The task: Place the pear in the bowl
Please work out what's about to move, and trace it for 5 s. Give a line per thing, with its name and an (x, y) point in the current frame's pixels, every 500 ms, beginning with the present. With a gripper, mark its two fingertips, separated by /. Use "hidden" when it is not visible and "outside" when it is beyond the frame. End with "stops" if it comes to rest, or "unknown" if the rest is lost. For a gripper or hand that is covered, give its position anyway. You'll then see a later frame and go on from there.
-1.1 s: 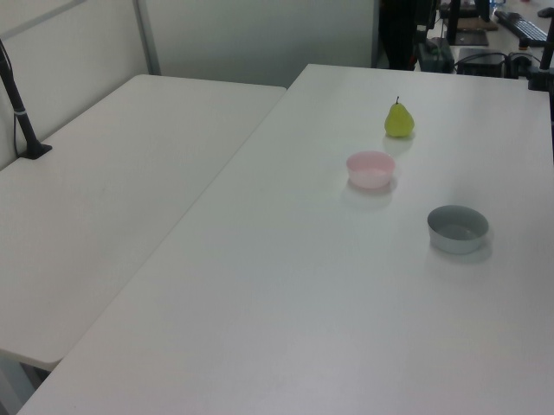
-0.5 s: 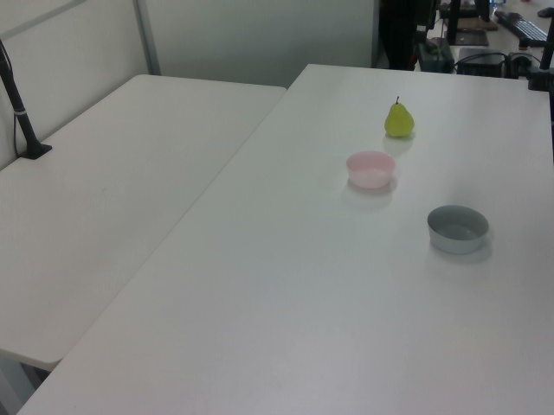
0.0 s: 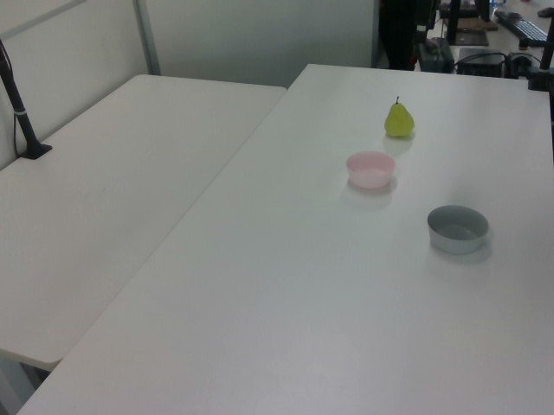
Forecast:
green pear: (399, 121) (399, 121) (399, 121) (399, 121) (399, 121) (399, 121) (399, 121) (399, 120) (401, 111) (413, 82) (420, 64)
gripper: (429, 29)/(420, 43) (427, 27)/(427, 41) (436, 25)/(442, 40) (439, 32)/(444, 46) (421, 60)/(420, 74) (412, 90)/(409, 105) (403, 108)/(399, 124) (401, 118)/(398, 129) (402, 110)/(400, 121) (415, 79)/(414, 89) (421, 61)/(421, 70)

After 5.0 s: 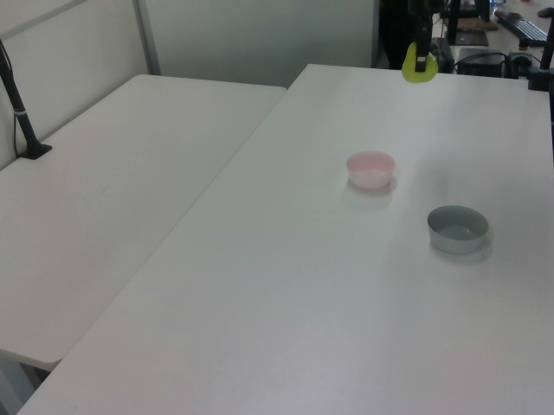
green pear: (420, 64) (423, 60) (406, 80) (385, 122) (375, 152) (373, 162) stops
gripper: (420, 62)/(420, 72) (429, 52)/(428, 61) (406, 77)/(404, 88) (384, 119)/(381, 132) (376, 148)/(374, 162) (375, 157)/(372, 171) (375, 152)/(371, 170) (379, 128)/(375, 147) (417, 83)/(413, 98) (455, 46)/(451, 57) (431, 51)/(425, 64)

